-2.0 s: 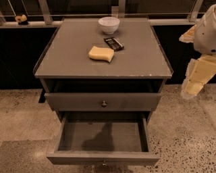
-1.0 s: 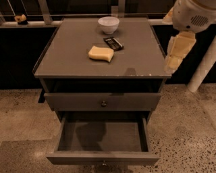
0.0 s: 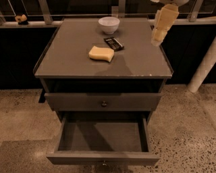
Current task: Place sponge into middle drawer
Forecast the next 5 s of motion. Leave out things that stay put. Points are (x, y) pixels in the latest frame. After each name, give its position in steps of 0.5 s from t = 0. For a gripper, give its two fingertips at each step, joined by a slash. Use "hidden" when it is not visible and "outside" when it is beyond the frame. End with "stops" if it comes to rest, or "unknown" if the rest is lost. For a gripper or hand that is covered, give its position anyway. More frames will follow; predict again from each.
robot gripper: (156, 44)/(151, 0) (150, 45)/(146, 4) (138, 53)/(131, 19) (125, 60)/(117, 30) (116, 61)/(108, 32) (109, 67)/(100, 42) (105, 68)/(97, 44) (103, 67)/(95, 48) (100, 65)/(96, 52) (100, 65)/(97, 53) (100, 65)/(97, 55)

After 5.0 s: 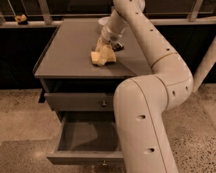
yellow sponge: (103, 57) (108, 54) (117, 41) (128, 32) (130, 33) (131, 40) (132, 54) (128, 82) (127, 94) (125, 104) (123, 118)
robot gripper: (100, 65)/(97, 55) (105, 61)/(102, 51) (113, 49)/(110, 40) (121, 41)/(119, 31) (123, 42)/(120, 32) (123, 49)/(121, 40) (123, 64)/(121, 54) (120, 91)/(118, 82) (118, 103)/(117, 94) (117, 112)/(116, 103) (115, 126)/(114, 117)

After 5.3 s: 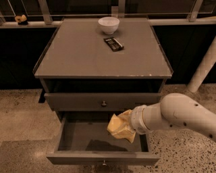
yellow sponge: (122, 128) (120, 131) (119, 134) (117, 138) (110, 143) (108, 144) (107, 145) (105, 136) (103, 128) (103, 130) (105, 132)
robot gripper: (114, 135)/(113, 127) (113, 138)/(112, 130) (113, 140)/(111, 133) (110, 144)/(109, 137) (104, 148)/(103, 142) (103, 150)/(102, 143) (102, 150)/(101, 143) (100, 141)/(99, 134) (98, 132)/(97, 126) (98, 134)/(97, 128) (100, 137)/(99, 130)

